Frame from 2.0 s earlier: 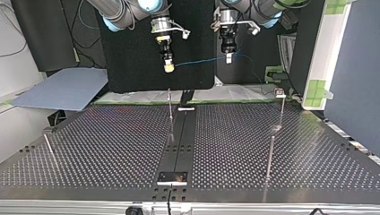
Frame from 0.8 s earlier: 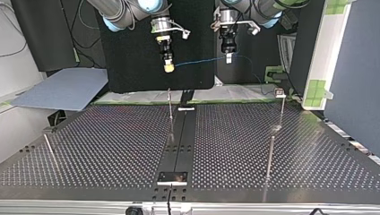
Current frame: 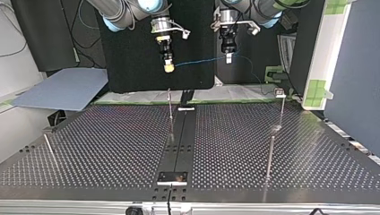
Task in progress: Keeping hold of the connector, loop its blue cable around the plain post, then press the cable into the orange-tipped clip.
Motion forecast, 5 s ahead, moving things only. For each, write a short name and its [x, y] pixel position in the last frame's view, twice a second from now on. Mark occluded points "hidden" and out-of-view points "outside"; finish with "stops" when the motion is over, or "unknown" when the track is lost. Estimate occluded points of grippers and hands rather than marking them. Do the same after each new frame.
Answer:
blue cable with connector: [224, 58] [224, 58] [224, 58] [224, 58] [224, 58] [224, 56] [223, 54] [223, 53] [223, 54] [223, 55] [223, 66]
robot's left gripper: [229, 62] [229, 62] [229, 62] [229, 62] [229, 62] [229, 62] [228, 56] [228, 55] [228, 55] [230, 55] [236, 66]
robot's right gripper: [170, 68] [170, 68] [170, 68] [170, 68] [170, 68] [170, 68] [170, 68] [170, 68] [171, 61] [168, 62] [162, 73]

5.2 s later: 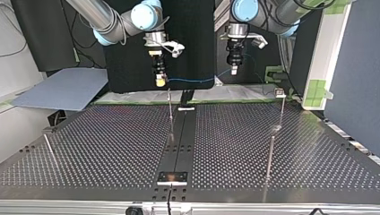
blue cable with connector: [222, 73] [224, 89] [231, 101] [236, 109] [241, 118] [247, 126] [254, 136] [257, 144] [255, 148] [254, 149] [252, 150]
robot's left gripper: [234, 73] [239, 92] [253, 109] [276, 117] [283, 121] [293, 137] [306, 152] [314, 166] [302, 166] [290, 164] [287, 163]
robot's right gripper: [162, 81] [161, 98] [162, 104] [170, 108] [175, 116] [177, 126] [178, 130] [181, 136] [182, 142] [185, 142] [188, 136]

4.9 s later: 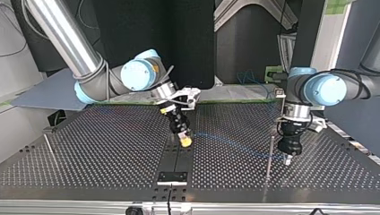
blue cable with connector: [252, 150] [249, 147] [246, 144] [243, 140] [241, 134] [240, 131] [236, 137] [235, 136] [232, 133] [229, 134] [228, 133]
robot's left gripper: [289, 164] [280, 156] [282, 151] [282, 151] [280, 149] [274, 144] stops
robot's right gripper: [187, 139] [193, 122] [192, 112] [189, 101] [186, 92] [181, 88] [177, 80] [169, 71] [159, 71] [151, 74] [146, 72]

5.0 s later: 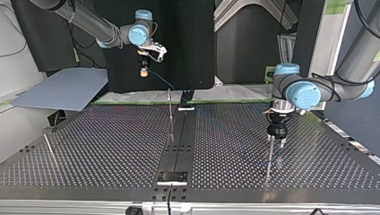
blue cable with connector: [228, 133] [226, 131] [230, 131] [233, 130] [235, 129] [236, 128] stops
robot's left gripper: [277, 144] [277, 144] [278, 144] [276, 141] [284, 137] [293, 137] [290, 137] [287, 130] [278, 128] [279, 125] [282, 122]
robot's right gripper: [146, 72] [140, 79] [148, 76] [153, 76] [157, 75] stops

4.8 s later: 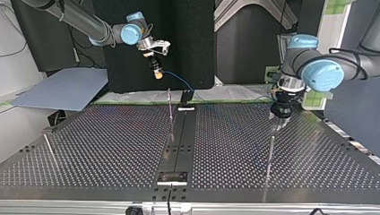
robot's left gripper: [279, 122] [279, 119] [292, 119] [319, 130] [298, 135] [269, 125] [274, 115] [281, 114] [287, 113] [286, 113] [284, 113]

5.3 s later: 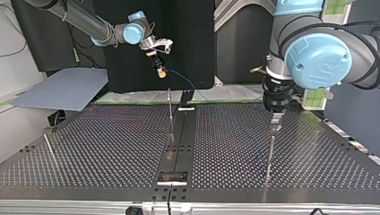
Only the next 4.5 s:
robot's left gripper: [274, 115] [249, 121] [241, 126] [250, 134] [256, 135] [250, 133] [251, 133] [256, 137] [252, 136] [245, 131]

